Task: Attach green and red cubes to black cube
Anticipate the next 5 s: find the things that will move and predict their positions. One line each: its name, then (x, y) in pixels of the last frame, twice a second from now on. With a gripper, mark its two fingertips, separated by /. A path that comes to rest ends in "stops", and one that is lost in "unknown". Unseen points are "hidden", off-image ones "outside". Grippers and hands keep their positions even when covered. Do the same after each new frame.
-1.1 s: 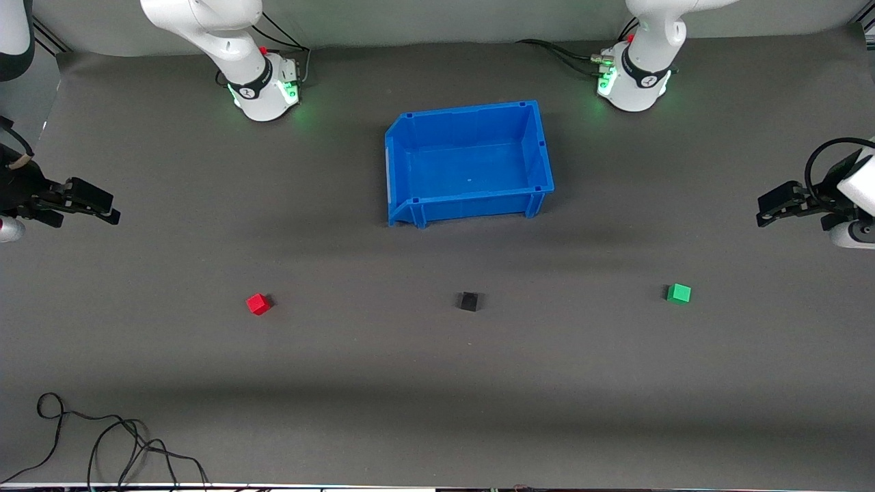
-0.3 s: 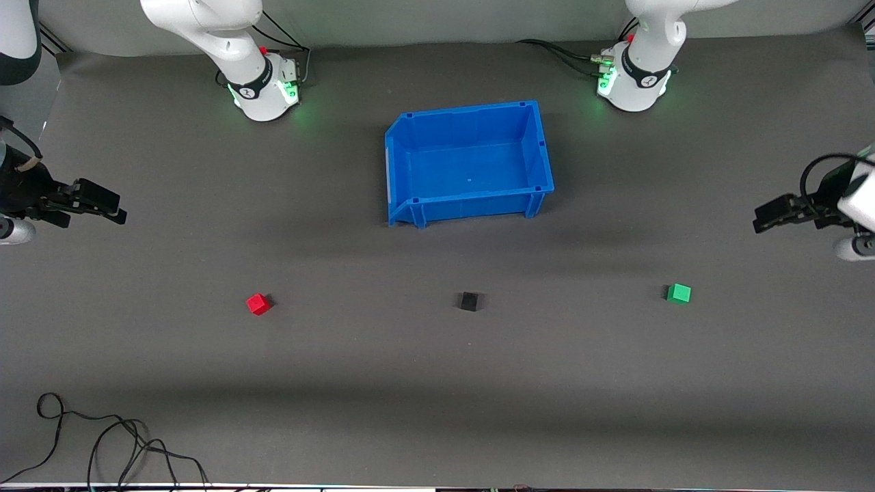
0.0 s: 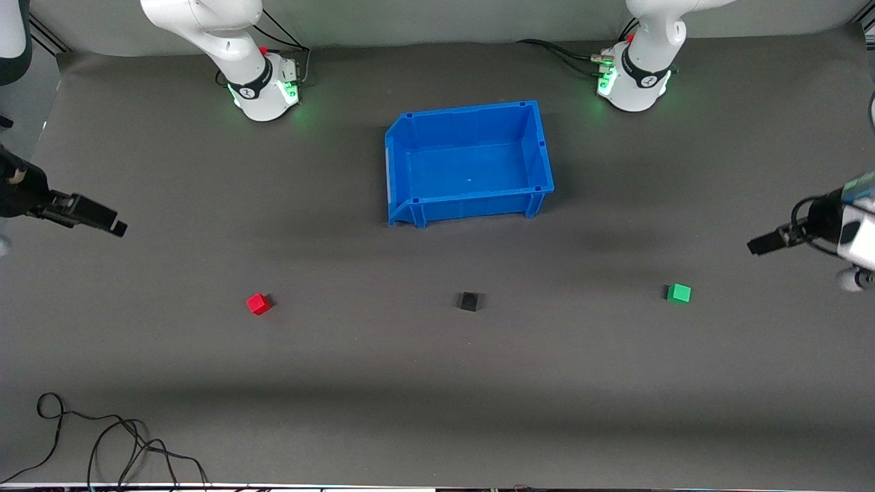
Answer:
red cube: (258, 303) (258, 303) (258, 303) (258, 303) (258, 303) (258, 303) (257, 304) (268, 305) (312, 307) (356, 308) (418, 295)
green cube: (678, 294) (678, 294) (678, 294) (678, 294) (678, 294) (679, 294) (682, 298) (665, 309) (609, 309) (552, 308) (505, 298)
robot's left gripper: (753, 250)/(799, 232) (742, 282)/(762, 251) (718, 301)/(718, 266) (688, 307)/(694, 272) (686, 310)/(692, 280) (682, 307)/(687, 285) (690, 309)/(692, 295) (674, 322)/(675, 307) (638, 323)/(638, 307) (559, 318)/(559, 304) (507, 305)/(508, 291)
robot's right gripper: (78, 223)/(123, 232) (133, 228)/(143, 272) (188, 264)/(193, 309) (229, 277)/(232, 315) (244, 284)/(256, 314) (246, 289)/(258, 317) (254, 296)/(262, 312) (256, 304)/(261, 316) (293, 307)/(297, 322) (356, 302)/(358, 319) (421, 291)/(421, 306)

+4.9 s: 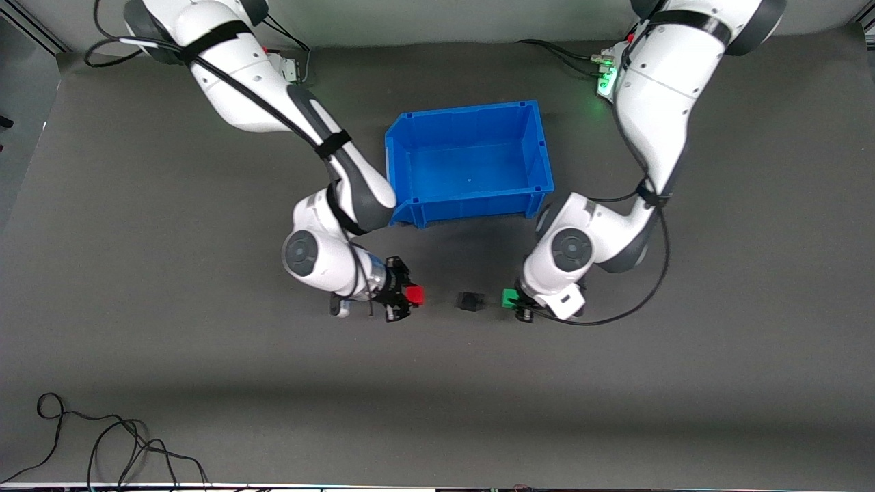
red cube: (413, 294) (434, 297) (445, 298) (451, 299) stops
green cube: (511, 298) (487, 299) stops
robot's left gripper: (515, 308)/(516, 294) (497, 312)/(497, 298) (493, 316)/(493, 303) (492, 321)/(493, 297) (525, 338)/(528, 301) (639, 345)/(654, 307) (727, 316)/(765, 293) (747, 277)/(798, 270) (771, 226)/(830, 220) (757, 203)/(814, 198) (756, 202)/(812, 197)
robot's right gripper: (415, 290)/(415, 306) (435, 291)/(433, 306) (449, 292)/(446, 307) (452, 294)/(449, 309) (457, 291)/(454, 306) (455, 292)/(453, 327) (417, 293)/(421, 332) (315, 270)/(339, 306) (175, 254)/(215, 276) (60, 238)/(112, 242) (58, 234)/(111, 231)

